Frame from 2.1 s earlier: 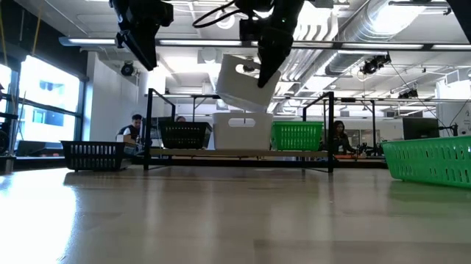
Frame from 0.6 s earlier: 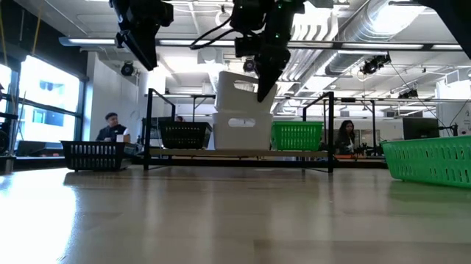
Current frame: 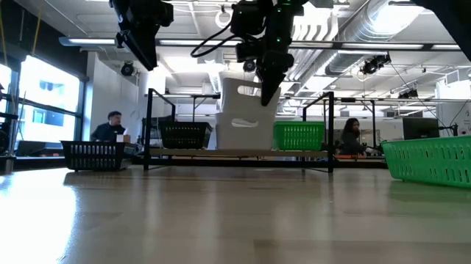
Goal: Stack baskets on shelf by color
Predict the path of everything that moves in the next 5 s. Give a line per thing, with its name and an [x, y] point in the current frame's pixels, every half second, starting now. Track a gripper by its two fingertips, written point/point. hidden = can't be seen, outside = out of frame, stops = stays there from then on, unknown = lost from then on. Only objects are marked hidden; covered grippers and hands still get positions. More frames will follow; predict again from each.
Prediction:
white plastic bin: [249, 100] [249, 100] [247, 108] [247, 115] [247, 122] stops
robot's left gripper: [151, 70]/[154, 67] [151, 70]/[154, 67] [151, 70]/[154, 67] [152, 70]/[154, 67] [142, 71]/[143, 69] [124, 47]/[122, 42] [80, 10]/outside [78, 60]/[69, 55] [92, 98]/[85, 97] [102, 108]/[97, 106] [114, 122]/[110, 120]
robot's right gripper: [264, 106]/[264, 106] [262, 105]/[262, 105] [263, 105]/[262, 105] [254, 84]/[254, 84] [251, 93]/[253, 94] [260, 62]/[263, 65] [254, 34]/[258, 38] [256, 19]/[259, 25] [255, 22]/[258, 26] [254, 38]/[258, 40] [265, 58]/[268, 59]

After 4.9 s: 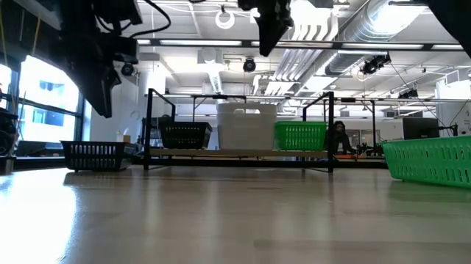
black slotted basket: [98, 155] [98, 155] [98, 155] [101, 144] [107, 114] [114, 85] [134, 66] [164, 53] [185, 58] [186, 91] [185, 109]
robot's left gripper: [109, 117]/[104, 115] [110, 143]/[108, 144] [103, 156]/[100, 159] [101, 158]/[101, 158] [95, 132]/[95, 132] [114, 92]/[114, 92] [145, 39]/[145, 39] [179, 24]/[179, 24] [192, 57]/[192, 57] [192, 88]/[192, 88] [190, 109]/[190, 109]
robot's right gripper: [262, 55]/[265, 56] [270, 64]/[272, 65] [270, 64]/[272, 65] [275, 56]/[278, 57] [273, 47]/[277, 48] [271, 42]/[275, 44] [271, 41]/[275, 43] [272, 43]/[277, 43] [276, 47]/[281, 47] [276, 48]/[281, 48] [280, 53]/[285, 53]

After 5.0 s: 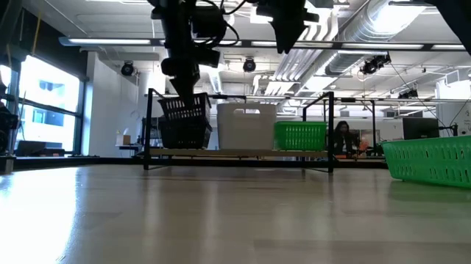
black slotted basket: [185, 109] [185, 117] [185, 120] [185, 121] stops
robot's left gripper: [190, 109]/[190, 109] [188, 118]/[188, 118] [189, 118]/[188, 118] [184, 111]/[182, 112] [189, 100]/[188, 100] [191, 100]/[190, 100] [189, 111]/[189, 111] [191, 114]/[191, 114] [192, 113]/[192, 114] [188, 105]/[190, 104] [187, 111]/[188, 110]

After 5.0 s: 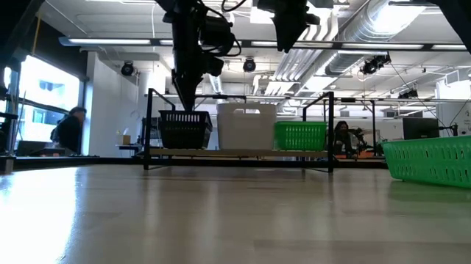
green slotted basket: [437, 161] [437, 161] [437, 161] [437, 161] [437, 161] [437, 161] [437, 161] [442, 156] [416, 121] [333, 50] [291, 29]
robot's left gripper: [187, 111]/[188, 110] [187, 109]/[188, 109] [183, 79]/[183, 76] [163, 72]/[165, 69] [156, 66]/[156, 61] [151, 60]/[153, 53] [146, 52]/[146, 44] [146, 52]/[146, 44] [149, 53]/[147, 46] stops
robot's right gripper: [280, 51]/[285, 52] [278, 49]/[283, 50] [273, 28]/[277, 31] [329, 42]/[332, 44] [431, 52]/[427, 59] outside outside outside outside/[470, 101] [337, 19]/[337, 19] [293, 17]/[293, 17]

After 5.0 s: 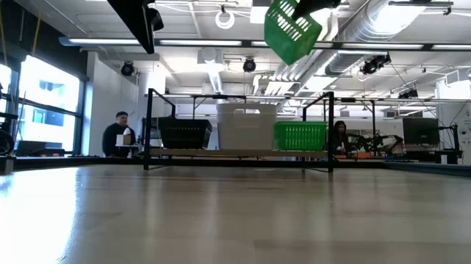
green slotted basket: [291, 29] [295, 53] [295, 87] [294, 100] [297, 99] [296, 95] [296, 99] [298, 109] [299, 112] [299, 121] [299, 131]
robot's left gripper: [151, 53]/[146, 47] [153, 58]/[152, 52] [156, 63]/[156, 58] [156, 63]/[156, 59] [156, 63]/[156, 59] [156, 63]/[156, 59] [156, 63]/[156, 59] [156, 63]/[156, 59] [156, 63]/[156, 59] [156, 63]/[156, 59] [151, 61]/[151, 56]
robot's right gripper: [293, 17]/[293, 17] [296, 48]/[296, 48] [300, 81]/[300, 81] [302, 102]/[302, 102] [307, 99]/[307, 99] [298, 90]/[298, 90] [304, 96]/[304, 96] [308, 107]/[308, 107] stops

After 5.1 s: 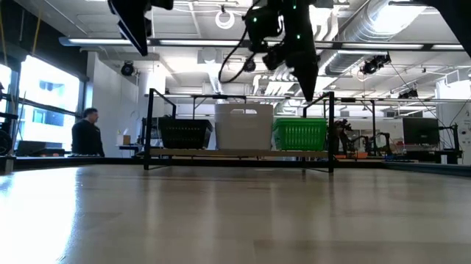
white plastic bin: hidden hidden hidden hidden hidden hidden hidden hidden [32, 106] [106, 42] [175, 42]
robot's left gripper: [145, 55]/[144, 49] [101, 16]/[93, 1] outside outside outside outside outside outside outside [113, 13]/[113, 13] [191, 31]/[191, 31]
robot's right gripper: [311, 103]/[311, 103] [309, 66]/[312, 67] [313, 46]/[315, 48] [321, 30]/[321, 34] [332, 4]/[333, 10] outside/[336, 5] outside/[336, 5] outside/[336, 4] outside/[337, 4] outside/[335, 5] [329, 3]/[332, 8]

